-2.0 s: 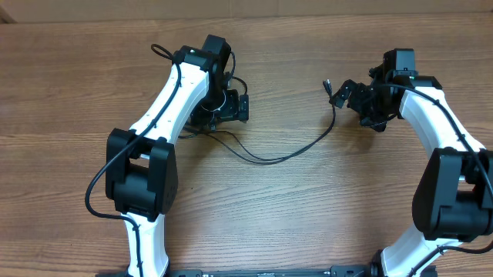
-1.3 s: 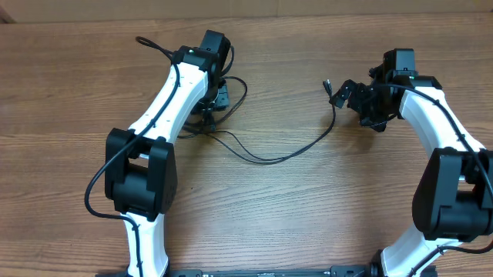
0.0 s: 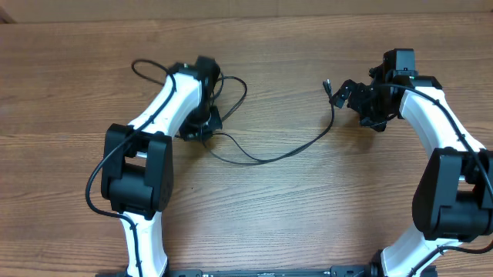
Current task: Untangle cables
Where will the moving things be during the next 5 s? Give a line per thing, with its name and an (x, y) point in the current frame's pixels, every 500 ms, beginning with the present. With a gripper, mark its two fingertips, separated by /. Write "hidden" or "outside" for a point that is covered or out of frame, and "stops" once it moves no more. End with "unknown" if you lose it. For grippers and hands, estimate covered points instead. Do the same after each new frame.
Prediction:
thin black cable: (245, 133) (219, 94) (218, 100) (222, 116) (224, 128) (226, 131) (237, 138) (242, 143) (240, 145) stops
robot's left gripper: (202, 139)/(202, 139) (186, 12)/(186, 12) outside (232, 51)/(232, 51) (285, 127)/(286, 127) (297, 148)/(297, 148) (325, 162)/(325, 162) (323, 172)/(324, 173) (298, 155)/(317, 167) (268, 138)/(293, 148) (250, 132)/(270, 133)

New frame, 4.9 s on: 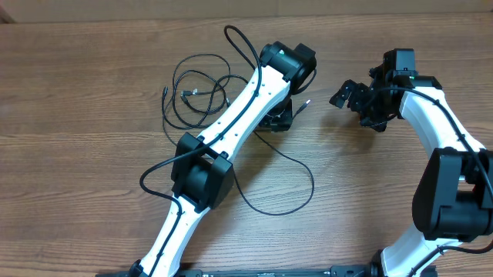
thin black cable: (239, 145) (236, 144) (235, 144) (234, 144) (228, 135) (219, 120) (217, 122) (215, 123) (210, 133) stops
thick black USB cable: (208, 99) (208, 99) (208, 99) (208, 99) (208, 99) (209, 100) (212, 101) (215, 103) stops
robot's left gripper: (251, 128)/(272, 130) (244, 150)/(250, 151) (232, 156)/(239, 156) (227, 162)/(236, 161) (240, 155)/(240, 155) (232, 96)/(233, 96) (224, 75)/(224, 75) (230, 95)/(231, 95) (225, 118)/(254, 122) (216, 107)/(216, 107) (216, 113)/(224, 114)

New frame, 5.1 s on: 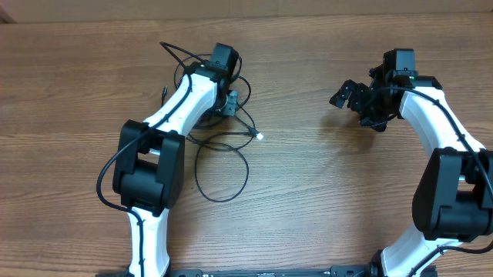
thick black USB cable: (216, 106) (216, 106) (216, 106) (216, 106) (216, 106) (216, 106) (216, 109) (218, 100) (222, 81) (221, 103) (221, 108)
robot's left gripper: (213, 108)/(222, 109) (210, 101)/(219, 103) (213, 102)/(216, 102) (213, 104)/(216, 104) (208, 102)/(216, 104) (208, 105)/(216, 107) (205, 119)/(206, 119) (210, 82)/(210, 82) (214, 67)/(218, 68) (216, 79)/(224, 80) (213, 103)/(223, 104)

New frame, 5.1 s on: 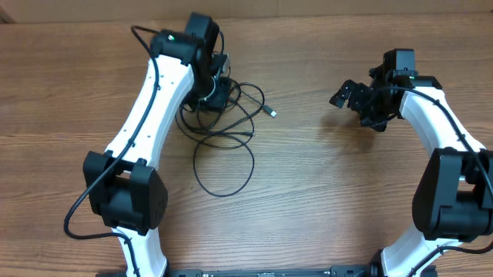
thin black cable: (216, 134) (216, 134) (216, 134) (216, 134) (216, 134) (216, 136) (215, 138) (213, 144) stops
thick black USB cable: (221, 108) (221, 108) (221, 108) (221, 108) (221, 108) (222, 109) (223, 112) (226, 123) (226, 121) (226, 119) (226, 117)
robot's left gripper: (213, 110)/(224, 111) (224, 100)/(224, 100) (226, 107)/(226, 107) (249, 116)/(249, 116) (246, 110)/(248, 110) (239, 113)/(244, 113) (238, 129)/(238, 129) (230, 133)/(242, 133) (227, 129)/(235, 129) (225, 126)/(236, 124) (225, 121)/(239, 118)

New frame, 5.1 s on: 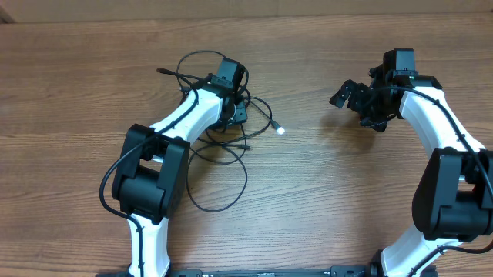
thick black USB cable: (226, 116) (225, 116) (225, 115) (225, 115) (226, 116) (227, 118) (228, 114) (227, 109) (222, 107) (221, 108) (220, 111)
robot's left gripper: (223, 120)/(238, 116) (224, 114)/(238, 109) (237, 121)/(239, 120) (232, 139)/(232, 139) (223, 134)/(235, 132) (226, 132)/(231, 132) (233, 117)/(233, 117) (230, 42)/(231, 42) outside outside (176, 17)/(177, 17)

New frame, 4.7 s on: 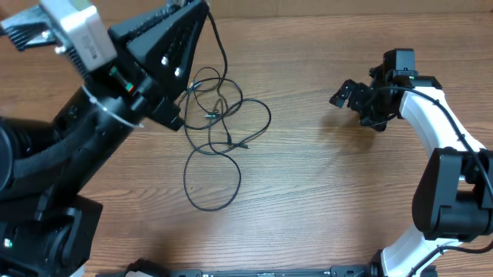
thin black cable: (210, 138) (206, 140) (206, 140) (206, 140) (206, 140) (206, 140) (206, 140) (206, 140) (206, 140) (209, 154) (214, 157)
thick black USB cable: (222, 109) (220, 112) (219, 113) (219, 113) (219, 114) (219, 115) (219, 116) (219, 117) (218, 121) (222, 138) (228, 135)
robot's left gripper: (196, 0)/(197, 1) (156, 36)/(156, 36) (162, 39)/(162, 40) (173, 48)/(174, 48) (181, 56)/(181, 56) (185, 60)/(186, 61) (186, 60)/(186, 61) (187, 61)/(187, 61) (179, 51)/(179, 52) (186, 45)/(186, 45) (209, 90)/(214, 89)
robot's right gripper: (332, 103)/(359, 119) (318, 99)/(337, 123) (275, 101)/(287, 120) (220, 114)/(240, 131) (205, 105)/(225, 125) (198, 126)/(205, 133) (196, 130)/(201, 136) (192, 128)/(196, 136) (195, 135)/(195, 135) (241, 174)/(241, 174) (260, 140)/(260, 140)

